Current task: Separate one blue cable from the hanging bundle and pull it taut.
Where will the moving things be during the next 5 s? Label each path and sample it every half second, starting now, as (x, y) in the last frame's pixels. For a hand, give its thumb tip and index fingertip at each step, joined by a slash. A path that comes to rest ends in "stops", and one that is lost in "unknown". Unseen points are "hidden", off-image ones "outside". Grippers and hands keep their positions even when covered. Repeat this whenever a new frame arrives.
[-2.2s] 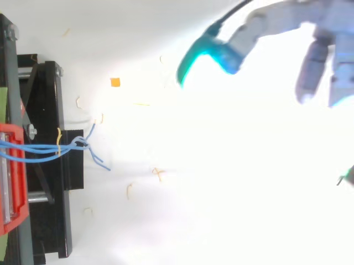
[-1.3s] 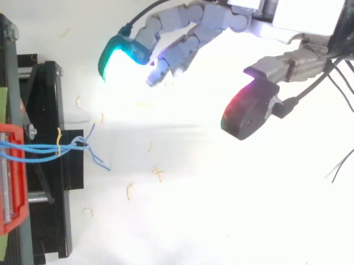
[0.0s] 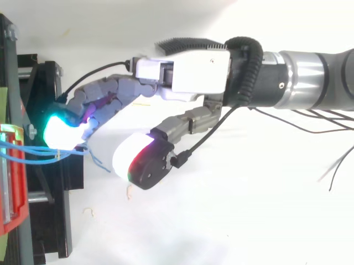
blue cable bundle: (52, 152) (53, 164) (54, 177) (55, 182) (56, 184) (57, 184) (58, 185) (58, 190) (61, 193) (61, 197) (60, 201)
robot hand with glowing fingertips: (125, 178)/(59, 149) (120, 205)/(67, 173) (115, 231)/(74, 198) (112, 245)/(83, 213) (108, 245)/(90, 221) (101, 229)/(90, 222) (102, 234)/(92, 222) (98, 239)/(90, 228) (101, 244)/(95, 232) (100, 252)/(96, 237) (97, 261)/(95, 241)

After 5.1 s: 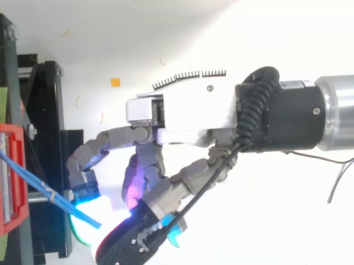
robot hand with glowing fingertips: (96, 263)/(95, 242) (81, 248)/(95, 246) (101, 264)/(95, 246) (82, 245)/(95, 246) (96, 257)/(95, 246) (95, 256)/(96, 246) (78, 242)/(96, 246) (108, 262)/(97, 247) (107, 264)/(96, 247) (100, 264)/(95, 247) (94, 259)/(94, 245)

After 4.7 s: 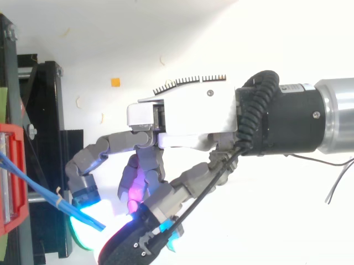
blue cable bundle: (63, 205) (62, 204) (62, 204) (62, 203) (62, 201) (63, 201) (63, 201) (65, 199) (70, 192) (69, 189) (71, 179)
robot hand with glowing fingertips: (98, 264)/(95, 246) (91, 256)/(93, 243) (89, 255)/(92, 243) (84, 246)/(92, 243) (80, 237)/(92, 243) (97, 257)/(93, 243) (93, 257)/(93, 243) (79, 239)/(95, 243) (72, 222)/(96, 242) (81, 238)/(97, 242) (97, 262)/(98, 239)

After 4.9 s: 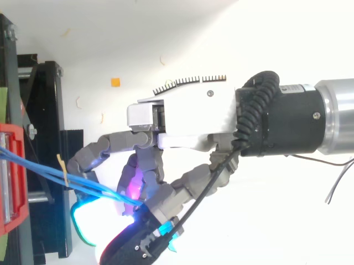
blue cable bundle: (71, 180) (71, 174) (71, 158) (72, 163) (72, 167) (74, 165) (77, 167) (81, 153) (85, 138) (88, 123) (90, 123)
robot hand with glowing fingertips: (100, 264)/(99, 242) (86, 248)/(96, 227) (95, 232)/(91, 202) (78, 226)/(91, 209) (79, 232)/(92, 214) (92, 225)/(100, 201) (100, 216)/(105, 189) (109, 189)/(111, 164) (118, 162)/(116, 139) (127, 134)/(122, 115) (129, 136)/(124, 118)

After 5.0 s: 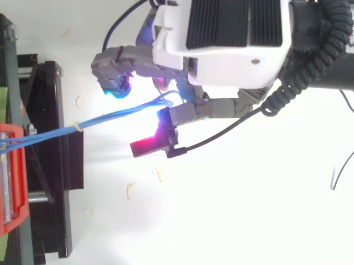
blue cable bundle: (90, 123) (91, 125) (92, 127) (93, 129) (92, 133) (92, 136) (92, 137) stops
robot hand with glowing fingertips: (129, 136)/(124, 118) (131, 141)/(127, 122) (133, 146)/(129, 126) (134, 153)/(130, 130) (133, 163)/(131, 134) (133, 173)/(132, 138) (117, 159)/(131, 138) (129, 165)/(132, 138) (124, 161)/(131, 137) (120, 158)/(131, 137) (123, 162)/(131, 139)

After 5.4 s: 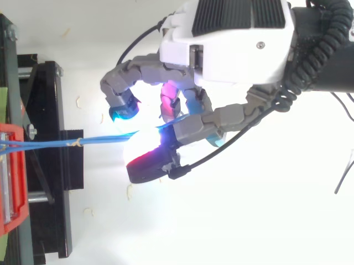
robot hand with glowing fingertips: (126, 164)/(131, 140) (119, 166)/(130, 141) (119, 165)/(130, 142) (121, 163)/(131, 142) (122, 164)/(131, 143) (130, 170)/(131, 143) (124, 168)/(131, 144) (119, 166)/(130, 143) (122, 167)/(130, 142) (124, 171)/(130, 143) (118, 173)/(130, 144)

